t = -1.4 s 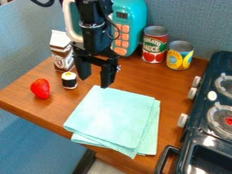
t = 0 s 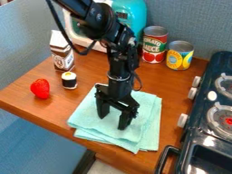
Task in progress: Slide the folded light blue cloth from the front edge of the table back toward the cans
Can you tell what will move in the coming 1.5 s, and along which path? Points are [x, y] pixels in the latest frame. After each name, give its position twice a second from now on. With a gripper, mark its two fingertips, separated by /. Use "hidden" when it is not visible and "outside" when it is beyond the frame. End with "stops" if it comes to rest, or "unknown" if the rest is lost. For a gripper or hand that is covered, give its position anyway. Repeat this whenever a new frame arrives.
folded light blue cloth: [118, 117] [131, 98] [138, 85] [138, 82]
black robot gripper: [102, 118]/[122, 130] [116, 97]/[133, 108] [123, 85]/[139, 95] [122, 78]/[138, 87]

